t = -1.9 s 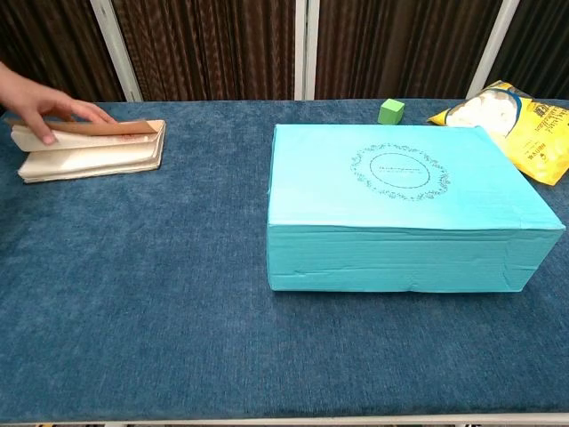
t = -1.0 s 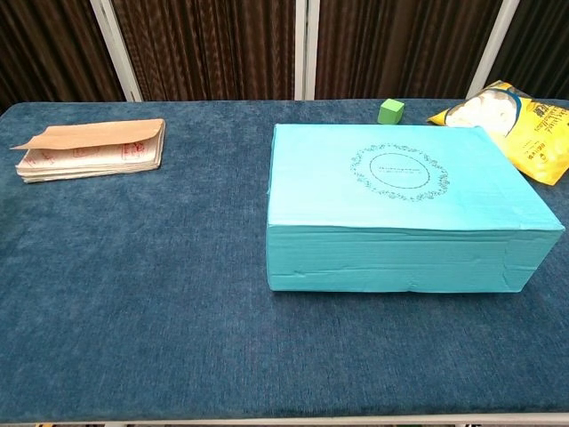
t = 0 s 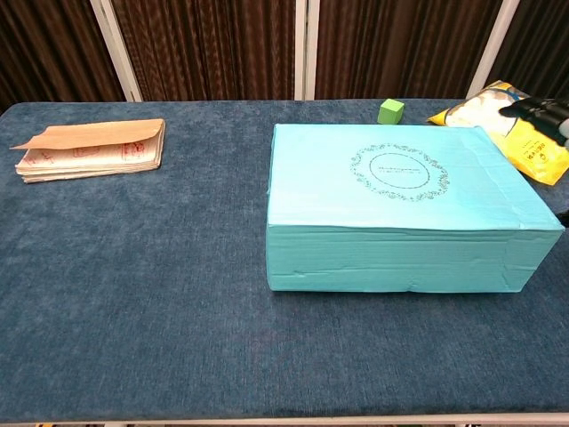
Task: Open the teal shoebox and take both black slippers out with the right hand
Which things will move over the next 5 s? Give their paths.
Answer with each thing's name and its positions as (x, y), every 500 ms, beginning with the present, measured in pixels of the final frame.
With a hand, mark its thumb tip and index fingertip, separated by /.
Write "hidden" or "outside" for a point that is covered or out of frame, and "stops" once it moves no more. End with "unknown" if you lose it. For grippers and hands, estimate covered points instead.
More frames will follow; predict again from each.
teal shoebox: (405, 206) (360, 204) (340, 202) (340, 202) (340, 202) (336, 200) (327, 197) (322, 196) (328, 182) (347, 158) (380, 151)
black slipper: hidden hidden hidden hidden hidden hidden hidden hidden hidden (345, 176) (363, 167)
black slipper: hidden hidden hidden hidden hidden hidden hidden hidden hidden (341, 206) (365, 193)
right robot hand: (553, 220)/(501, 111) (501, 236)/(444, 130) (470, 238)/(426, 133) (508, 220)/(462, 123) (481, 217)/(435, 126) (461, 211)/(415, 123) (454, 198)/(413, 115) (456, 185)/(421, 122) (459, 158)/(460, 119) (477, 109)/(514, 85) (543, 34)/(532, 87)

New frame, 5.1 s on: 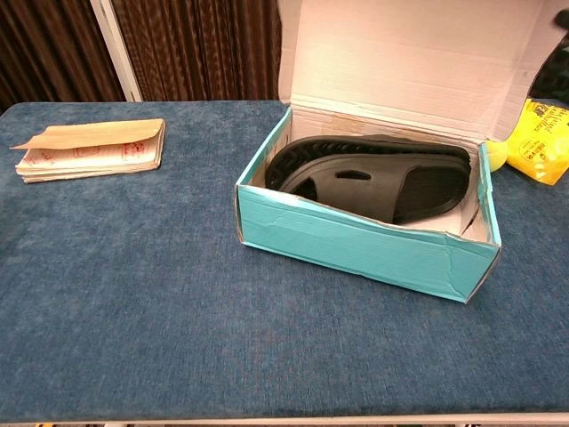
teal shoebox: (387, 149) (375, 167) (375, 168) (375, 168) (375, 168) (375, 168) (375, 169) (375, 170) (368, 173) (350, 165) (360, 197)
black slipper: (367, 165) (367, 167) (367, 168) (366, 168) (366, 168) (366, 169) (366, 171) (368, 172) (369, 161) (365, 131) (373, 165)
black slipper: (371, 189) (376, 193) (375, 192) (375, 192) (375, 192) (379, 193) (382, 195) (382, 196) (373, 199) (353, 173) (366, 206)
yellow tennis ball: (485, 152) (485, 152) (485, 152) (485, 152) (485, 152) (485, 152) hidden hidden hidden (502, 164) (505, 165)
right robot hand: (557, 18)/(535, 89) outside (421, 106)/(403, 60) (375, 116)/(350, 72) (340, 155)/(312, 109) (335, 165)/(308, 123) (331, 174)/(311, 143) (331, 175)/(318, 150) (328, 156)/(319, 130) (326, 113)/(320, 78) (328, 157)/(318, 129)

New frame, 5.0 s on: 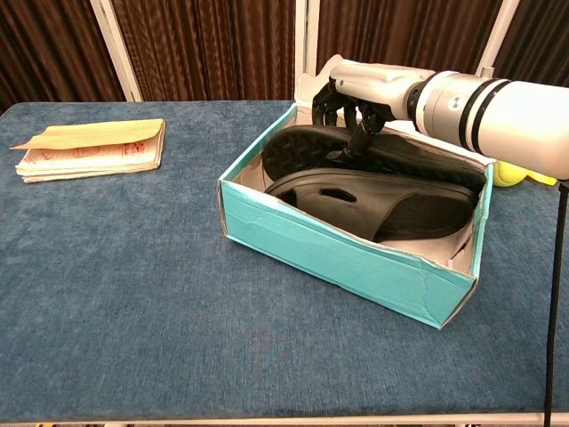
black slipper: (373, 165) (370, 172) (357, 123) (397, 56) (530, 71) (567, 122) (567, 159) (564, 186) (560, 219) (560, 247) (558, 284)
right robot hand: (328, 157)/(318, 129) (327, 167)/(310, 138) (318, 104)/(306, 73) (365, 23)/(357, 0) (489, 40)/(485, 0) outside outside outside outside (466, 154)/(424, 71) (365, 203)/(310, 130)

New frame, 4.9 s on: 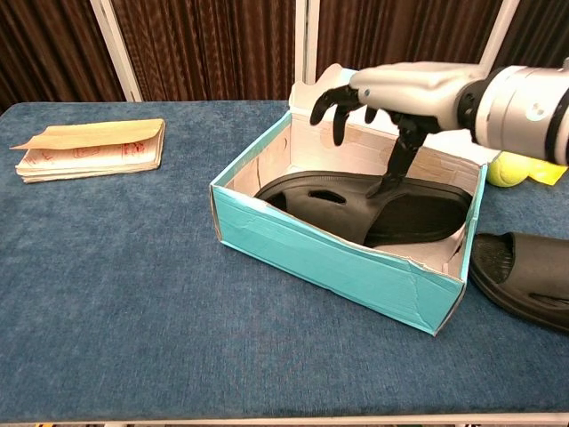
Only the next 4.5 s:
black slipper: (360, 209) (360, 209) (359, 212) (339, 175) (291, 86) (227, 63) (163, 83) (133, 127) (134, 158) (142, 160)
right robot hand: (368, 196)/(314, 123) (350, 230)/(295, 159) (340, 239)/(310, 178) (329, 195)/(302, 133) (282, 110)/(256, 31) (222, 85)/(187, 15) (165, 102)/(119, 42) (173, 118)/(106, 54) (217, 75)/(159, 1) (370, 11)/(356, 0)

